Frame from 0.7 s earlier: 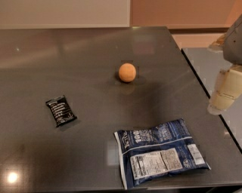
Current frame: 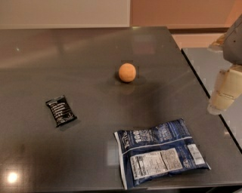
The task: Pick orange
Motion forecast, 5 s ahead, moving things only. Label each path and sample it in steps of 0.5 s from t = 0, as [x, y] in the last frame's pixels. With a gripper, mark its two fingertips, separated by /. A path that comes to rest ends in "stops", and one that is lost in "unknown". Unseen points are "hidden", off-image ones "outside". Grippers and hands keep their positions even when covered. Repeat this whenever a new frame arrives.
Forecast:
robot gripper with beige fingers: [214, 111]/[210, 49] [197, 105]/[197, 49] [180, 99]/[183, 49] [164, 97]/[170, 52] [152, 93]/[161, 54] [145, 90]/[155, 57] [140, 89]/[149, 61] [134, 87]/[142, 64] [129, 86]/[136, 65] [125, 85]/[131, 66] [125, 80]/[128, 68]

